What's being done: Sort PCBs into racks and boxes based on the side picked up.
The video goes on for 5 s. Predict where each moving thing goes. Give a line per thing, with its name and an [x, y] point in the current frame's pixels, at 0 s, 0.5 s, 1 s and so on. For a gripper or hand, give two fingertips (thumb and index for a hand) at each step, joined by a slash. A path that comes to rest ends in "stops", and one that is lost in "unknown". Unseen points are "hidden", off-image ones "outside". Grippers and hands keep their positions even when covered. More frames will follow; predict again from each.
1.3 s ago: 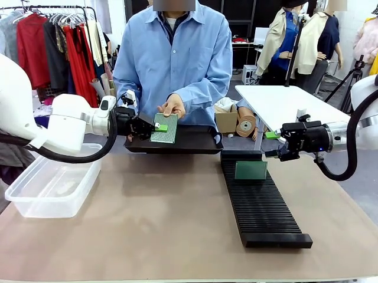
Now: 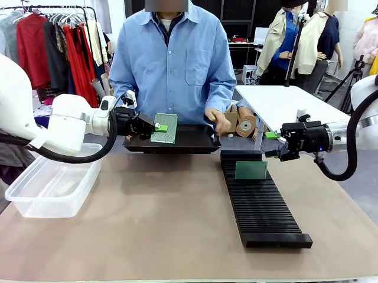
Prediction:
green circuit board: [164, 128] [162, 128] [155, 127] [131, 128] [97, 137] [79, 148] [60, 159] [60, 166] [70, 171] [75, 179] [72, 183]
black tray: [172, 139] [171, 139] [172, 138] [173, 139] [176, 139] stops
hand on the left: [129, 132]/[129, 140] [128, 132]/[128, 140] [129, 131]/[129, 140] [130, 131]/[130, 141] [133, 131]/[134, 141] [134, 131]/[135, 141] [135, 130]/[136, 140] [136, 130]/[137, 139] [135, 130]/[136, 140] stops
hand on the right: [216, 132]/[219, 135] [219, 131]/[215, 139] [221, 131]/[215, 140] [222, 132]/[217, 142] [225, 133]/[221, 143] [226, 133]/[222, 143] [228, 133]/[223, 143] [228, 132]/[223, 142] [227, 132]/[222, 142] stops
robot's left gripper: [169, 129]/[169, 130] [169, 129]/[169, 130] [163, 127]/[163, 127] [132, 130]/[132, 130] [100, 139]/[100, 139] [63, 148]/[63, 148] [58, 162]/[58, 162] [63, 168]/[62, 169] [74, 175]/[74, 175] [81, 179]/[77, 181] [82, 175]/[68, 179]

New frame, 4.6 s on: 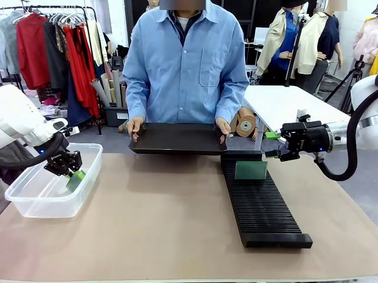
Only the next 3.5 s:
green circuit board: [75, 181] [72, 184] [71, 189] stops
robot's left gripper: [82, 180]/[76, 182] [80, 172]/[64, 176] [68, 165]/[45, 169] [69, 166]/[46, 169] [69, 166]/[46, 169] [71, 158]/[51, 163] [80, 143]/[68, 159] [83, 124]/[77, 146]

